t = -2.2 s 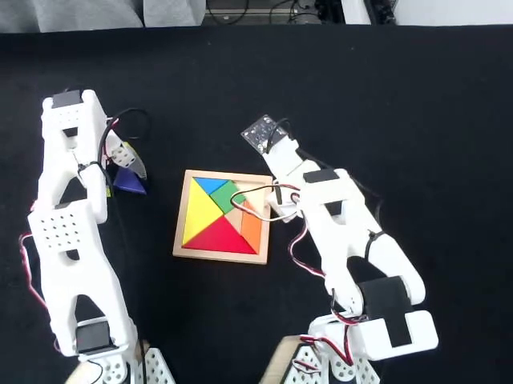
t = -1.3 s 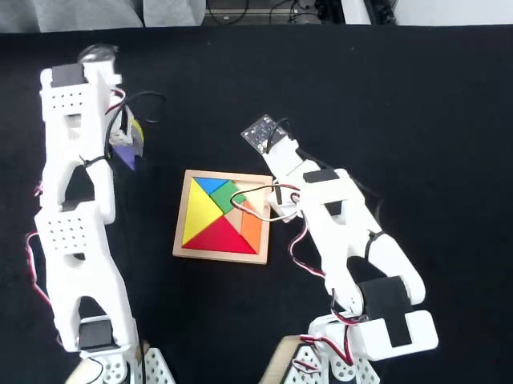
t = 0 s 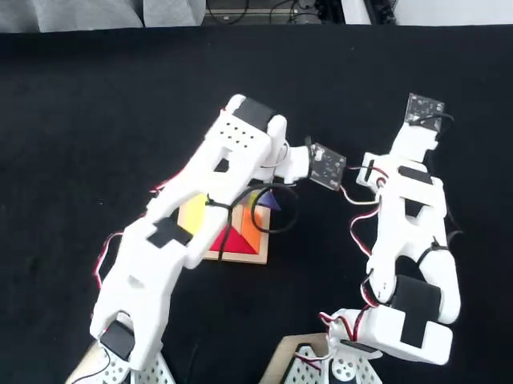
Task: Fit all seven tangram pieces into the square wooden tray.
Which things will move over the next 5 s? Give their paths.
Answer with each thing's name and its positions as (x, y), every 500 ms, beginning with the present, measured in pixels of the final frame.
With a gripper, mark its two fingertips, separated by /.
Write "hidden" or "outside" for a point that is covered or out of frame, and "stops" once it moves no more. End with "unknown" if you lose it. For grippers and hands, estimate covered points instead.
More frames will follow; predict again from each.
purple triangle tangram piece: (267, 200) (267, 205) (268, 210) (267, 213) (265, 214) (265, 194) (257, 192) (249, 190) (245, 189) stops
left gripper: (254, 207)/(260, 190) (256, 212)/(261, 195) (258, 216)/(262, 200) (259, 218)/(262, 202) (258, 219)/(261, 204) (249, 201)/(253, 184) (194, 186)/(190, 175) (139, 172)/(126, 167) (113, 205)/(99, 204) (113, 219)/(99, 219) (113, 219)/(99, 219)
right gripper: (386, 190)/(394, 192) (386, 190)/(394, 192) (386, 190)/(394, 192) (386, 190)/(394, 192) (386, 190)/(394, 192) (384, 190)/(391, 191) (339, 194)/(346, 194) (294, 199)/(301, 197) (273, 195)/(279, 192) (269, 193)/(276, 190) (260, 207)/(267, 204)

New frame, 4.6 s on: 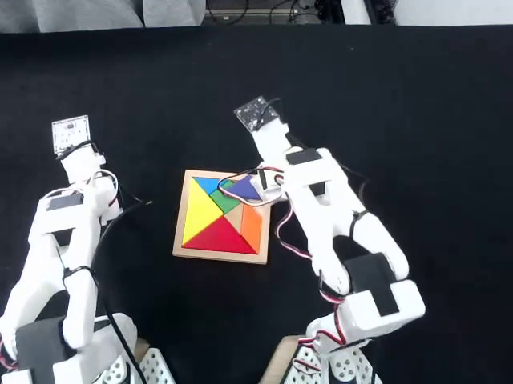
left gripper: (113, 219)/(99, 219) (113, 219)/(99, 219) (113, 219)/(99, 219) (113, 219)/(99, 219) (94, 148)/(90, 148) (61, 74)/(73, 75) (49, 119)/(57, 120) (56, 133)/(63, 134) (72, 147)/(78, 147) (116, 164)/(122, 165) (128, 210)/(134, 211)
right gripper: (269, 193)/(275, 190) (258, 210)/(265, 207) (249, 196)/(255, 193) (272, 171)/(278, 169) (342, 122)/(350, 121) (364, 80)/(376, 79) (398, 151)/(409, 149) (378, 148)/(387, 148) (358, 147)/(365, 147) (341, 160)/(346, 160) (331, 212)/(337, 211)

